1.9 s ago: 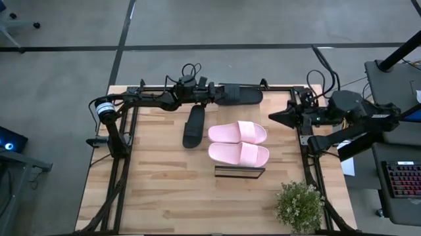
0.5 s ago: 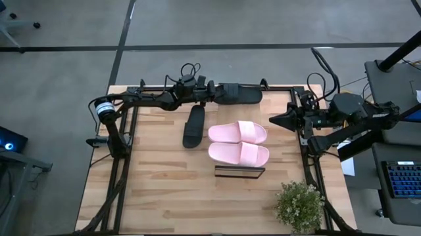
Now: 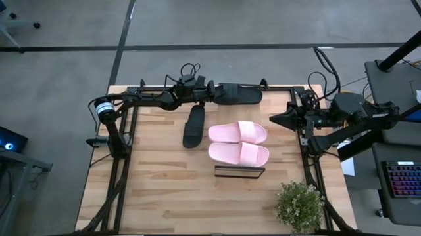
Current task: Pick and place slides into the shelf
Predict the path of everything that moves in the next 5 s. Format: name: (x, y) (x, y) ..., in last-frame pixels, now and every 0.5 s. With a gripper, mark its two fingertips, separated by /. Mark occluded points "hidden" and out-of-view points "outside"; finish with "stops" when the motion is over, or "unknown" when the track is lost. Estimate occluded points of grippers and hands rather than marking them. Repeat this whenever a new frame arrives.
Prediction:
robot's left gripper: (224, 92)/(225, 91) (224, 93)/(224, 92) (220, 91)/(221, 90) (218, 92)/(220, 90) (212, 90)/(216, 88) (202, 88)/(206, 86) (188, 101)/(191, 98) (188, 113)/(191, 110) (190, 128)/(193, 124) (193, 140)/(195, 136) (191, 143)/(193, 139)
robot's right gripper: (270, 119)/(270, 119) (267, 121)/(267, 121) (267, 121)/(267, 121) (267, 121)/(267, 121) (267, 121)/(267, 121) (267, 122)/(267, 122) (267, 121)/(267, 121) (268, 122)/(268, 122) (272, 120)/(272, 120) (275, 118)/(275, 118) (278, 115)/(278, 115)

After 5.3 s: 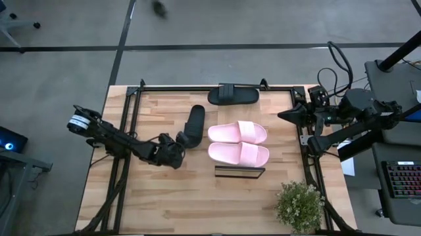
black slide sandal: (194, 127) (194, 127) (194, 127) (194, 127) (194, 127) (193, 126) (194, 125) (194, 125) (189, 121) (183, 114) (184, 111)
robot's left gripper: (189, 141)/(191, 137) (188, 139)/(191, 134) (189, 139)/(192, 134) (188, 135)/(191, 131) (188, 133)/(191, 129) (189, 132)/(191, 130) (190, 131)/(190, 130) (191, 129)/(191, 129) (185, 127)/(185, 127) (179, 119)/(179, 119) (178, 116)/(178, 116)

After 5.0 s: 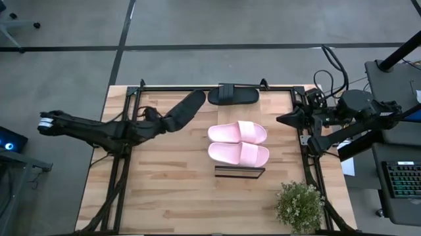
black slide sandal: (184, 111) (185, 108) (194, 106) (209, 106) (218, 111) (226, 107) (230, 105) (231, 106) (234, 108) stops
robot's left gripper: (178, 116)/(178, 116) (175, 113)/(175, 113) (184, 111)/(184, 111) (195, 108)/(195, 108) (204, 111)/(204, 111) (213, 106)/(213, 106) (216, 105)/(216, 105) (219, 107)/(219, 107) (224, 109)/(224, 109) (224, 112)/(224, 112) (224, 114)/(224, 114)

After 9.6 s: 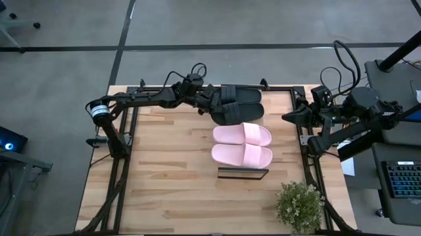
robot's left gripper: (227, 111)/(227, 111) (227, 112)/(227, 112) (226, 111)/(227, 111) (225, 109)/(228, 107) (225, 107)/(228, 106) (221, 110)/(224, 109) (222, 108)/(224, 107) (220, 103)/(223, 102) (215, 93)/(217, 93) (203, 89)/(204, 91) (191, 85)/(192, 85)
robot's right gripper: (282, 118)/(282, 118) (282, 117)/(282, 117) (282, 117)/(282, 117) (282, 117)/(282, 117) (282, 117)/(282, 117) (282, 117)/(282, 117) (282, 117)/(282, 117) (282, 118)/(282, 118) (282, 116)/(282, 116) (286, 109)/(286, 109) (289, 105)/(289, 105)

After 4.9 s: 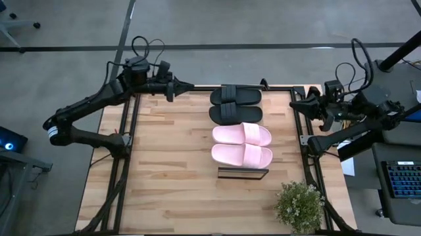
robot's left gripper: (194, 86)/(194, 86) (182, 85)/(182, 85) (171, 82)/(171, 82) (169, 87)/(169, 87) (169, 95)/(169, 95) (164, 106)/(164, 106) (164, 111)/(164, 111) (162, 110)/(162, 110) (161, 114)/(161, 114) (162, 114)/(162, 114) (164, 118)/(164, 118)
robot's right gripper: (289, 105)/(289, 105) (295, 101)/(295, 101) (310, 95)/(310, 95) (316, 101)/(316, 101) (309, 108)/(309, 108) (305, 115)/(305, 115) (297, 121)/(297, 121) (289, 128)/(289, 128) (281, 137)/(281, 137) (279, 138)/(279, 138) (272, 143)/(272, 143)

